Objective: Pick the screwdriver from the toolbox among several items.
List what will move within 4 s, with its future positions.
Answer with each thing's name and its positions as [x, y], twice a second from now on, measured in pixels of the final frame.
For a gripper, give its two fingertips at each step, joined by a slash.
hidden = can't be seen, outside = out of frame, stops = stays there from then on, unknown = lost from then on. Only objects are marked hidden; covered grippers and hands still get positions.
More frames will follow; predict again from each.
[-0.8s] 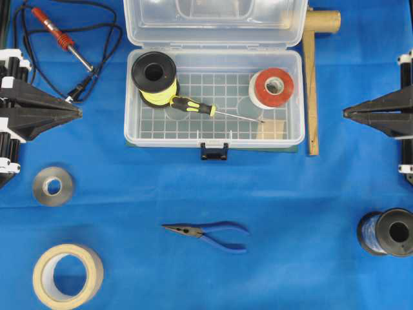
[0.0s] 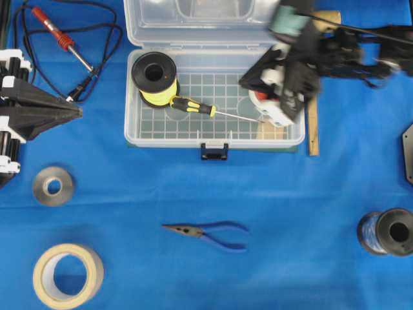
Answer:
yellow and black screwdriver: [214, 110] [214, 110] [214, 112] [215, 114] [217, 157] [217, 201] [207, 207] stops
right gripper: [240, 80]/[240, 84] [207, 92]/[201, 104] [194, 97]/[187, 110] [194, 98]/[188, 108] [195, 143]/[191, 154] [194, 191]/[191, 201] [193, 195]/[191, 207] [225, 178]/[223, 194] [245, 167]/[243, 185]

